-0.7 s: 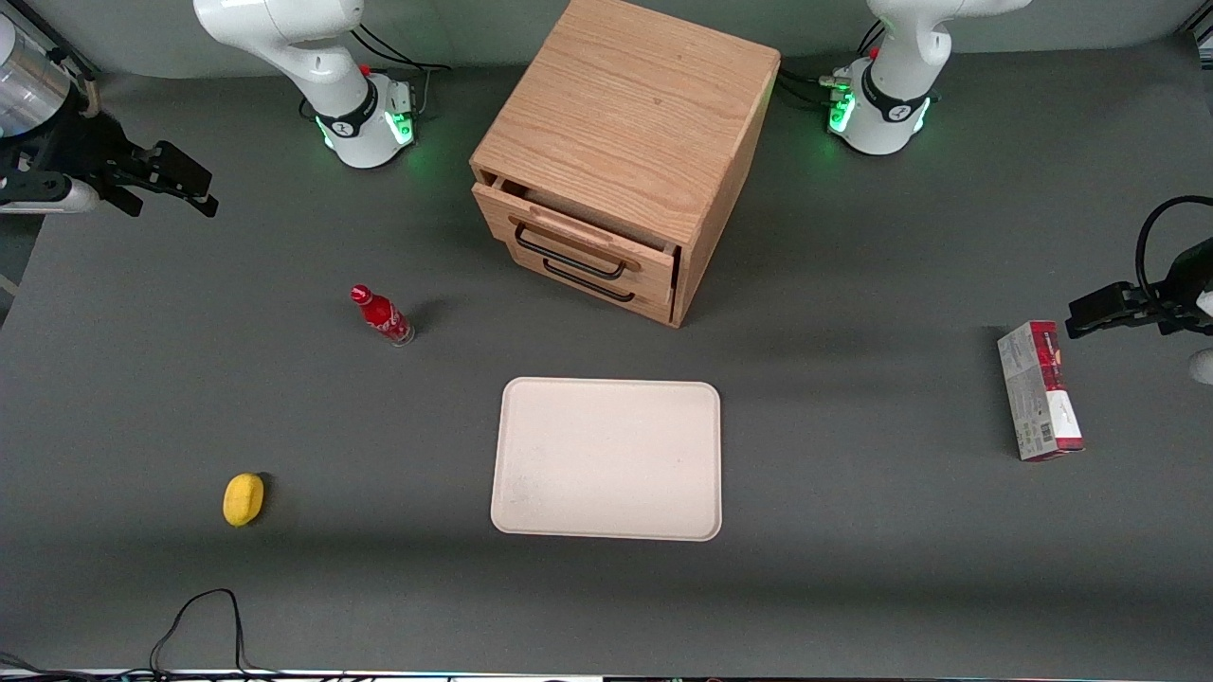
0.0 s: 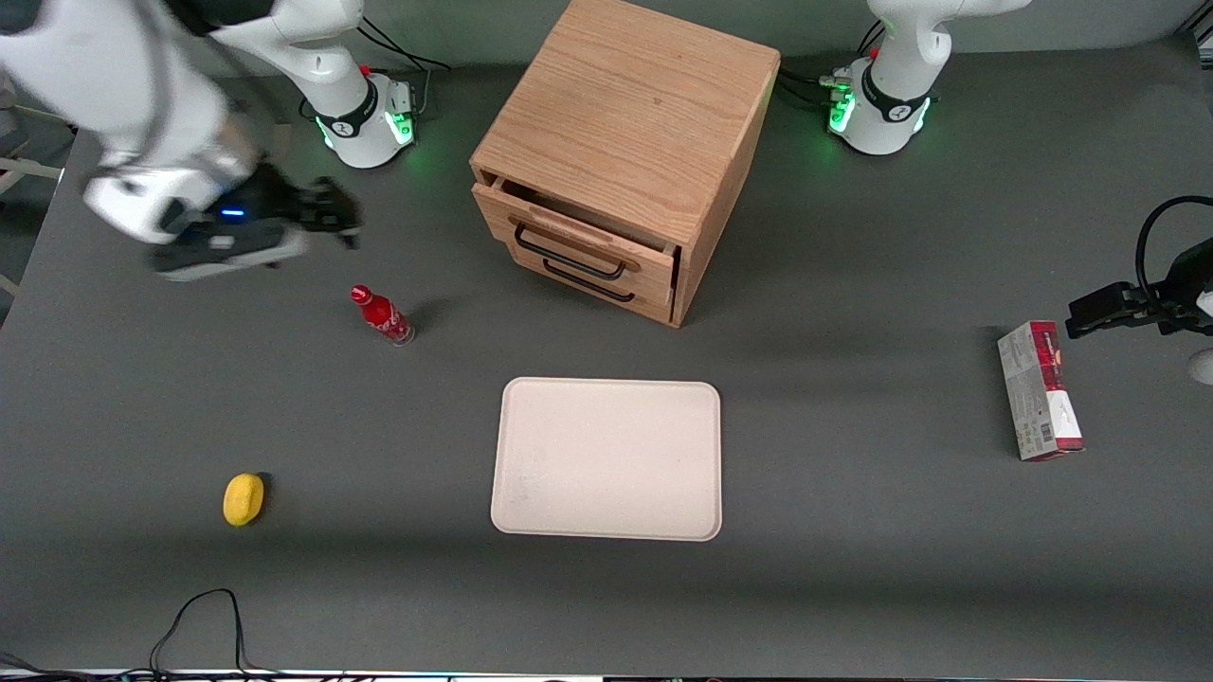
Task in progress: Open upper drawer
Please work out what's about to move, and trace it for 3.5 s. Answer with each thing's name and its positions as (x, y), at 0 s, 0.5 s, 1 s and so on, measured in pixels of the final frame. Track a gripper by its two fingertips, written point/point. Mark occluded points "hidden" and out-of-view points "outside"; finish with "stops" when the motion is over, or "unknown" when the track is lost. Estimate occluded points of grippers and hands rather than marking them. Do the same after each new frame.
wooden upper drawer with black handle: (606, 174) (606, 174) (606, 174) (606, 174) (587, 215) (570, 250) (553, 282) (544, 301)
left gripper: (354, 241)/(354, 210) (467, 233)/(452, 205) (580, 225)/(550, 199) (582, 255)/(562, 242) (556, 297)/(540, 287) (465, 313)/(455, 296) (365, 325)/(360, 299) (307, 332)/(305, 301)

